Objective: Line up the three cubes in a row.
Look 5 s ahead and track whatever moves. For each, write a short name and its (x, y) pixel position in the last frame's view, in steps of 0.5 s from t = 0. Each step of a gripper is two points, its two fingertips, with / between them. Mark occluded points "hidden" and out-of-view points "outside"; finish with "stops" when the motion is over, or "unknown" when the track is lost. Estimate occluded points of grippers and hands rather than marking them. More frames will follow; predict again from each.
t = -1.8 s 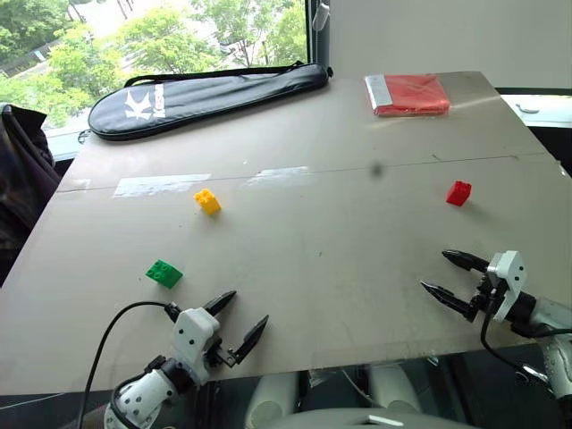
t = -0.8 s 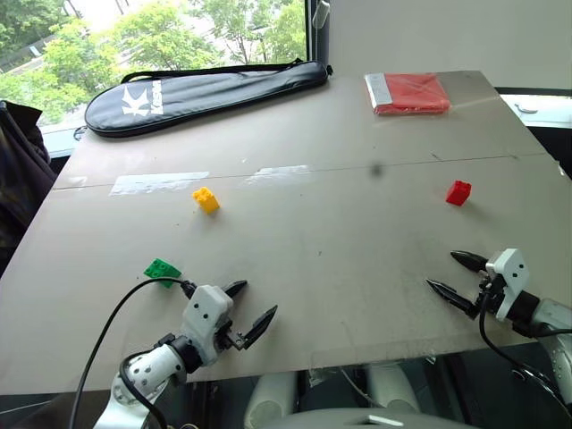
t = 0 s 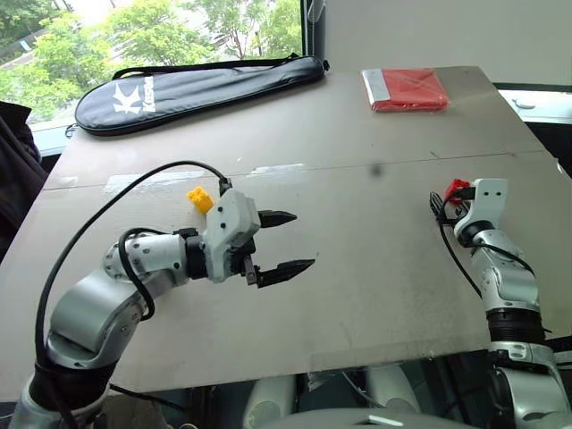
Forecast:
red toy brick: (457, 191) (442, 199) (392, 220) (371, 233) (378, 233) (381, 233) stops
left gripper: (298, 217)/(316, 260) (293, 220)/(311, 265) (284, 240)/(302, 282) (277, 241)/(294, 284) (275, 235)/(291, 278) (278, 233)/(295, 274) (279, 237)/(296, 278) (278, 241)/(295, 283) (257, 239)/(281, 274) (222, 235)/(257, 259) (176, 245)/(218, 263)
right gripper: (468, 190)/(433, 192) (449, 193)/(424, 194) (398, 215)/(375, 220) (379, 228)/(356, 232) (386, 228)/(364, 230) (390, 228)/(368, 230) (392, 229)/(369, 231) (390, 229)/(367, 232) (394, 231)/(370, 243) (401, 235)/(376, 261) (405, 241)/(386, 282)

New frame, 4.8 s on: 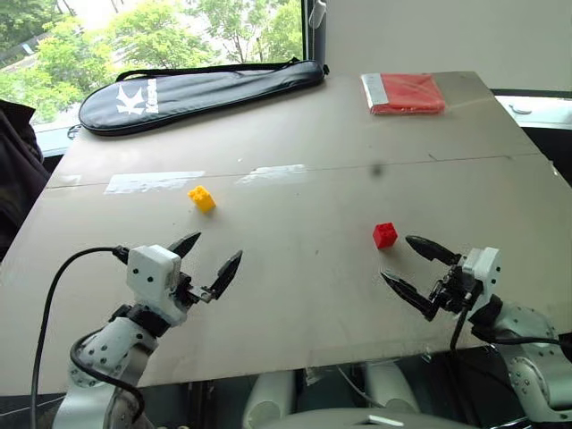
green toy brick: hidden (158, 272) (158, 272) (160, 272) (220, 259) (332, 234) (349, 243) stops
left gripper: (201, 232)/(242, 250) (139, 265)/(181, 282) (132, 271)/(170, 289) (152, 271)/(178, 276) (217, 256)/(236, 265) (333, 227)/(341, 246) (349, 237)/(356, 256) (354, 233)/(360, 259) (357, 230)/(362, 264) (288, 217)/(304, 244) (218, 208)/(254, 217)
right gripper: (405, 237)/(380, 272) (404, 247)/(395, 297) (399, 254)/(394, 309) (396, 255)/(390, 310) (397, 253)/(391, 306) (430, 241)/(411, 281) (441, 248)/(419, 285) (440, 247)/(418, 285) (439, 248)/(417, 286) (427, 239)/(408, 280) (415, 225)/(398, 268)

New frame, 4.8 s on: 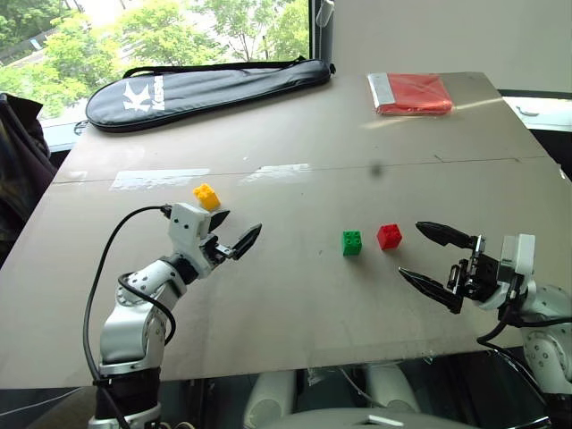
yellow toy brick: (206, 197) (208, 196) hidden (253, 196) (286, 220) (320, 244) stops
left gripper: (230, 211)/(262, 223) (202, 204)/(242, 206) (196, 198)/(223, 195) (234, 199)/(254, 199) (280, 218)/(290, 227) (319, 236)/(320, 254) (317, 230)/(322, 254) (316, 224)/(324, 255) (321, 226)/(330, 255) (322, 223)/(333, 253) (299, 231)/(315, 260)
right gripper: (416, 224)/(398, 268) (414, 225)/(398, 269) (414, 226)/(398, 269) (414, 225)/(397, 268) (420, 234)/(402, 276) (426, 244)/(408, 285) (425, 242)/(406, 283) (424, 240)/(404, 281) (424, 240)/(405, 282) (424, 240)/(405, 282) (427, 251)/(408, 289)

